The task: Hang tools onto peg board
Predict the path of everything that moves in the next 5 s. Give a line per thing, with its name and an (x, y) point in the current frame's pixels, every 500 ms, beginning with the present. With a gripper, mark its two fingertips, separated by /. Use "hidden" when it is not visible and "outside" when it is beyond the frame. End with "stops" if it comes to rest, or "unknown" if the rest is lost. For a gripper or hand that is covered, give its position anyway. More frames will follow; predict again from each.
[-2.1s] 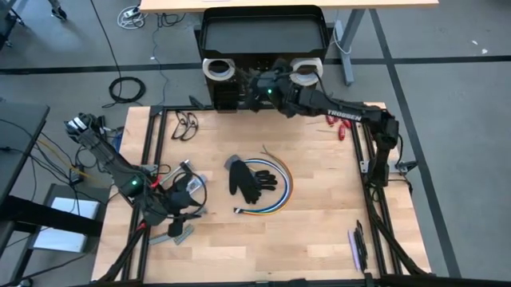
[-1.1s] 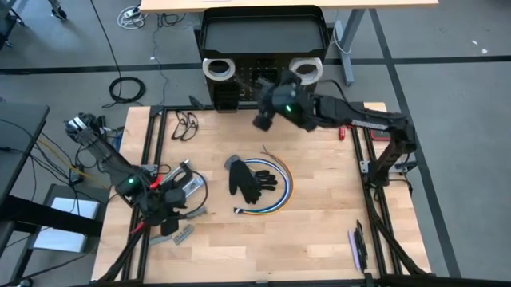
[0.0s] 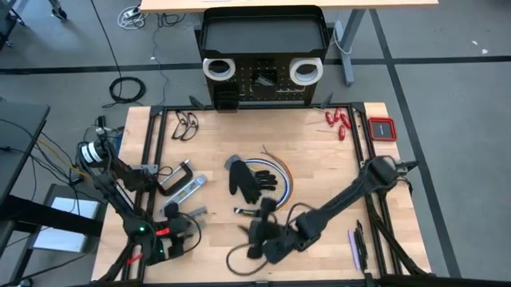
grey plastic strip: (184, 234) (203, 227) (204, 226) (204, 224) (203, 224) (202, 223) (203, 220) (203, 218) (207, 198) (212, 171) hidden
grey plastic strip: (196, 213) (196, 213) (196, 213) (196, 213) (196, 213) (199, 212) (202, 209) stops
robot's left gripper: (192, 221)/(193, 232) (200, 221)/(201, 229) (202, 219)/(203, 228) (205, 217)/(206, 225) (193, 224)/(193, 233) (188, 219)/(189, 227) (193, 213)/(194, 220) (195, 212)/(196, 219) (182, 203)/(183, 210) (183, 202)/(185, 209) (192, 196)/(195, 204)
robot's right gripper: (238, 226)/(241, 215) (210, 236)/(211, 225) (208, 229)/(208, 217) (205, 229)/(205, 217) (205, 228)/(205, 216) (204, 228)/(204, 217) (205, 227)/(204, 216) (206, 223)/(206, 215) (203, 221)/(203, 214) (231, 130)/(235, 122) (253, 79)/(258, 73)

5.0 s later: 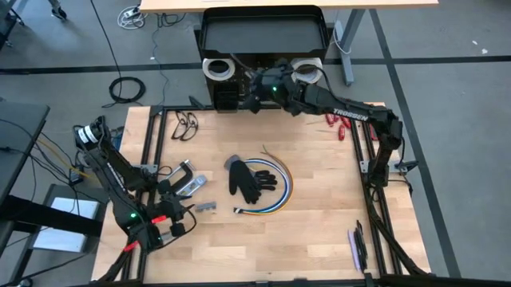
grey plastic strip: (205, 207) (205, 207) (205, 207) (205, 207) (205, 207) (205, 207) (208, 209) (212, 206) (216, 204) (216, 206) (232, 158)
robot's left gripper: (192, 196)/(195, 204) (195, 193)/(198, 200) (197, 209)/(200, 221) (201, 203)/(204, 215) (201, 201)/(202, 212) (200, 203)/(201, 209) (204, 208)/(205, 214) (211, 206)/(211, 210) (214, 205)/(214, 209) (215, 205)/(215, 210) (212, 185)/(210, 196)
robot's right gripper: (253, 79)/(258, 73) (255, 78)/(264, 69) (242, 113)/(249, 100) (232, 188)/(235, 174) (239, 192)/(243, 179) (238, 187)/(241, 174) (230, 203)/(230, 189) (218, 215)/(216, 203) (219, 208)/(217, 200) (218, 205)/(218, 203) (249, 161)/(249, 159)

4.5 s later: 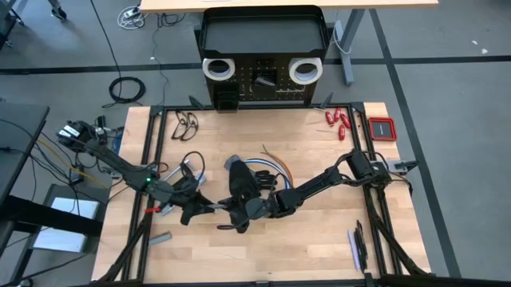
grey plastic strip: (216, 206) (232, 158) (247, 110) (258, 80) (260, 80) hidden hidden hidden (262, 82) stops
robot's left gripper: (215, 205)/(215, 210) (212, 185)/(210, 196) (212, 187)/(212, 198) (212, 196)/(212, 207) (204, 190)/(205, 200) (197, 209)/(196, 217) (190, 223)/(189, 232) (171, 238)/(171, 247) (162, 237)/(162, 246) (194, 216)/(195, 222) (186, 209)/(186, 215)
robot's right gripper: (218, 205)/(218, 203) (249, 161)/(249, 159) (260, 92)/(262, 90) (262, 79)/(265, 74) (264, 82)/(269, 74) (249, 98)/(254, 89) (254, 75)/(260, 69) (254, 88)/(259, 82) (253, 119)/(257, 112) (242, 160)/(245, 152) (240, 174)/(242, 166)

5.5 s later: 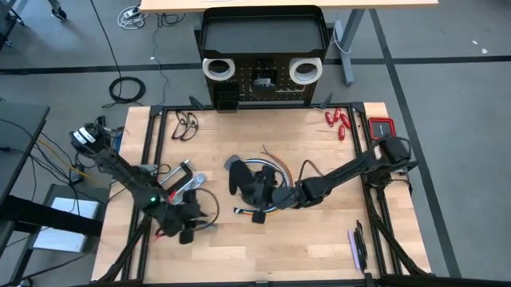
grey plastic strip: (206, 226) (206, 227) (207, 227) (208, 224) (212, 209) (237, 139) hidden hidden hidden (262, 81) (262, 81)
robot's left gripper: (208, 217)/(207, 222) (205, 203)/(205, 208) (199, 192)/(199, 198) (207, 196)/(207, 202) (200, 188)/(199, 195) (197, 187)/(196, 193) (196, 178)/(197, 184) (196, 177)/(197, 183) (196, 178)/(197, 184) (196, 177)/(197, 183) (188, 189)/(189, 194)
robot's right gripper: (239, 195)/(241, 187) (212, 233)/(214, 219) (207, 229)/(211, 215) (212, 230)/(214, 222) (210, 226)/(210, 218) (240, 140)/(243, 133) (261, 85)/(266, 79) (260, 81)/(267, 72) (249, 99)/(256, 88) (235, 170)/(238, 157) (234, 193)/(237, 181)

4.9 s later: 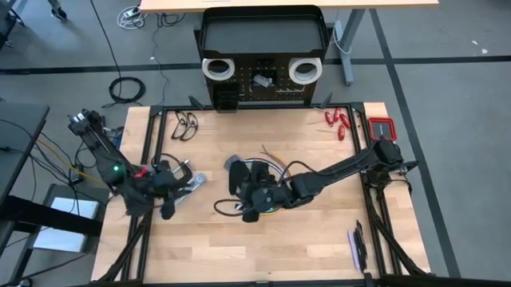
silver spirit level: (184, 193) (184, 193) (198, 199) (206, 210) (207, 211) (207, 210) (215, 187) (226, 159) (230, 155) (233, 151) (235, 128)
robot's left gripper: (191, 186)/(192, 192) (184, 187)/(189, 195) (196, 190)/(200, 198) (211, 189)/(212, 200) (202, 184)/(204, 195) (208, 196)/(208, 207) (211, 185)/(211, 198) (212, 166)/(215, 179) (221, 163)/(225, 175) (225, 167)/(226, 171) (213, 109)/(214, 113)
robot's right gripper: (234, 192)/(237, 180) (233, 190)/(235, 179) (231, 190)/(234, 179) (221, 212)/(222, 199) (212, 225)/(217, 208) (219, 218)/(222, 208) (231, 190)/(236, 181) (246, 172)/(251, 163) (250, 179)/(254, 169) (248, 181)/(252, 170) (275, 146)/(282, 128)

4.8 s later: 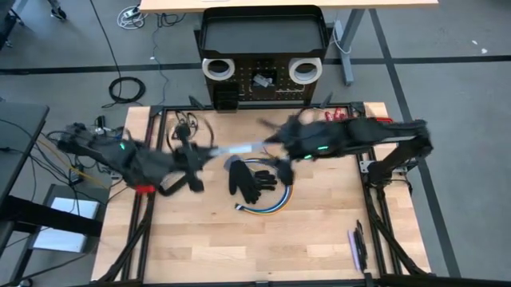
silver spirit level: (236, 149) (234, 97) (232, 44) (232, 14) (232, 20) (228, 31) stops
black C-clamp: (175, 178) (175, 178) (175, 178) (175, 178) (175, 178) (175, 178) (175, 178) (175, 178) (175, 178) (180, 176) (208, 174)
robot's left gripper: (218, 146)/(219, 149) (217, 65)/(219, 69) (224, 25)/(225, 28) (225, 20)/(227, 22) (223, 30)/(226, 31) (220, 31)/(224, 34) (202, 14)/(207, 20) (197, 113)/(199, 117) (179, 169)/(180, 171) (183, 180)/(187, 183) (217, 171)/(220, 175)
robot's right gripper: (260, 162)/(265, 144) (278, 159)/(283, 143) (279, 172)/(284, 159) (277, 171)/(283, 159) (277, 172)/(283, 160) (277, 173)/(283, 161) (278, 173)/(283, 161) (254, 179)/(258, 166) (247, 192)/(249, 179) (245, 186)/(248, 174) (246, 184)/(249, 172)

